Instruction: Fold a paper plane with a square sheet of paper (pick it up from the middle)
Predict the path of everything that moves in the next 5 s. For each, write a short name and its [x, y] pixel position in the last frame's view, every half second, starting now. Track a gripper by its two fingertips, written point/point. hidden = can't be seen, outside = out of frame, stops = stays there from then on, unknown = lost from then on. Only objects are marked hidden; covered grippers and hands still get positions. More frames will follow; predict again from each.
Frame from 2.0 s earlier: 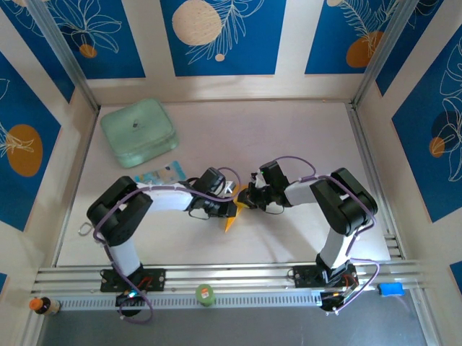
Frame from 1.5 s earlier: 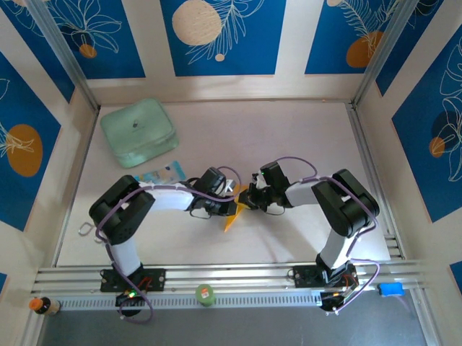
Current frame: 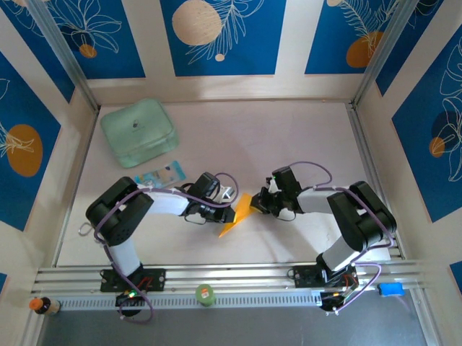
robot's left gripper: [234, 222]/[235, 222] [235, 222]/[235, 222] [235, 222]/[235, 222] [232, 222]/[232, 222] [246, 215]/[247, 215] [244, 222]/[244, 222] [232, 228]/[233, 228] [225, 231]/[225, 231] [244, 217]/[245, 217] [244, 219]/[244, 219] [231, 227]/[232, 227]
robot's right gripper: [252, 205]/[253, 205] [263, 197]/[264, 198] [255, 200]/[256, 201] [251, 206]/[251, 207] stops

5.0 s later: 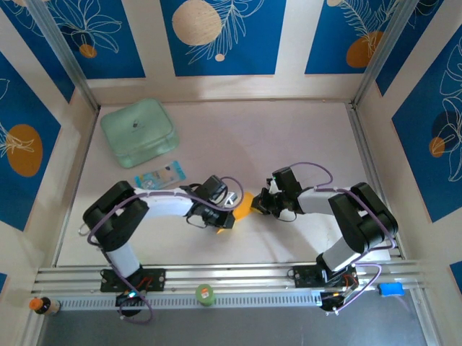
robot's left gripper: [231, 227]/[232, 227] [221, 233]/[221, 233] [210, 223]/[211, 223] [217, 216]/[221, 216] [223, 215]/[228, 215] [226, 217]/[231, 217] [227, 218]/[231, 218] [228, 218]/[232, 218] [228, 220]/[233, 219] stops
robot's right gripper: [253, 206]/[253, 207] [253, 206]/[253, 207] [253, 206]/[253, 206] [241, 202]/[242, 202] [253, 211]/[257, 213] [250, 218]/[254, 220] [249, 220]/[252, 221] [248, 218]/[251, 220] stops

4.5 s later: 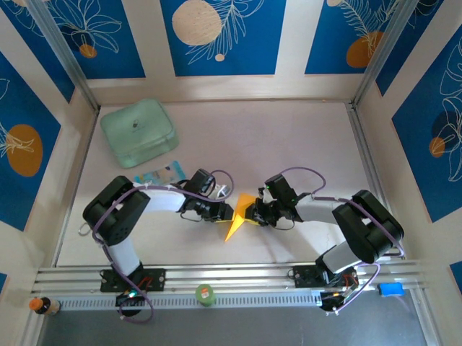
orange paper plane: [240, 213] [240, 213] [240, 213] [240, 213] [235, 210] [223, 203] [215, 200] [215, 202] stops
robot's left gripper: [230, 220]/[234, 220] [230, 221]/[234, 221] [230, 223]/[234, 222] [233, 224]/[236, 224] [233, 223]/[234, 223] [215, 203]/[216, 203] [211, 207]/[212, 207] [213, 210]/[213, 210] [212, 212]/[214, 212] [212, 213]/[215, 214] [213, 214]/[216, 215]
robot's right gripper: [245, 218]/[248, 219] [245, 217]/[248, 219] [245, 217]/[247, 219] [245, 218]/[247, 220] [245, 218]/[248, 219] [256, 213]/[259, 215] stops

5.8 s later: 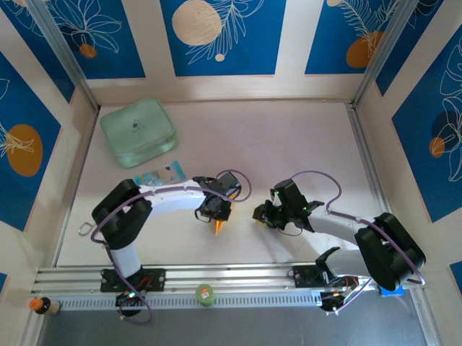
robot's left gripper: [218, 215]/[222, 216] [217, 215]/[222, 217] [218, 215]/[223, 216] [218, 214]/[219, 214] [215, 213]/[218, 213] [217, 213]/[220, 214] [217, 213]/[223, 213] [216, 212]/[225, 213] [216, 211]/[226, 211] [213, 202]/[223, 202] [147, 173]/[176, 171]
robot's right gripper: [254, 217]/[258, 219] [254, 217]/[258, 219] [254, 217]/[258, 219] [254, 217]/[258, 219] [254, 217]/[258, 219] [254, 217]/[258, 219] [256, 217]/[259, 219] [260, 212]/[264, 215] [266, 210]/[270, 213] [272, 202]/[278, 206] [298, 166]/[314, 169]

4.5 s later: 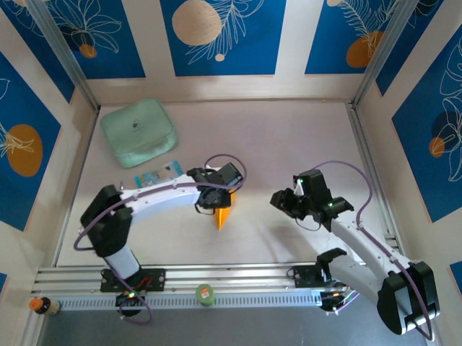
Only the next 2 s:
robot's left gripper: [213, 202]/[222, 201] [146, 173]/[175, 171] [129, 170]/[155, 170] [131, 170]/[156, 169] [135, 165]/[160, 166]
robot's right gripper: [273, 201]/[279, 205] [298, 166]/[315, 169] [299, 167]/[315, 168] [294, 162]/[317, 162] [294, 162]/[317, 162]

